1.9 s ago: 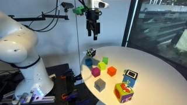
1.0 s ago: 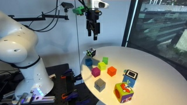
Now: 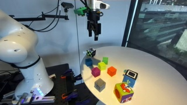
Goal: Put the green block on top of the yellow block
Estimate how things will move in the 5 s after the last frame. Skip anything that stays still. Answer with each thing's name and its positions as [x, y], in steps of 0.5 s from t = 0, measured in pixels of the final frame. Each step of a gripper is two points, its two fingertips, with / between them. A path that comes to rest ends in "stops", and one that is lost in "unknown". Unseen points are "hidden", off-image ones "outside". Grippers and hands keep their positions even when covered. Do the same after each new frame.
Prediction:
gripper: [95, 41]/[90, 37] [99, 40]/[92, 37] [102, 41]/[94, 38] [104, 42]/[95, 39] [105, 42]/[96, 40] [105, 42]/[95, 40] [106, 45]/[97, 43] [107, 48]/[98, 47] [108, 51]/[99, 49] [110, 54]/[101, 52] [110, 56]/[101, 54]

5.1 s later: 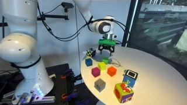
green block: [105, 61] [105, 61] [105, 61] [106, 60] [107, 59] [107, 55] [105, 55] [105, 56] [104, 58] [103, 60] [102, 61]
gripper: [110, 56]/[101, 54] [110, 57]/[101, 56] [110, 58]/[102, 57] [109, 59]/[104, 58] [110, 56]/[106, 56] [111, 53]/[106, 52] [110, 53]/[105, 51] [107, 56]/[103, 54] [107, 58]/[103, 56] [107, 59]/[104, 57] [106, 60]/[103, 58]

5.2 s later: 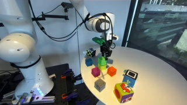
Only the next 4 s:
gripper: [106, 60]/[103, 58] [106, 61]/[103, 58] [107, 61]/[102, 57] [107, 59]/[102, 55] [104, 56]/[99, 51] [101, 51]/[96, 46] [101, 45]/[96, 41] [104, 40]/[98, 37] [105, 40]/[98, 37]

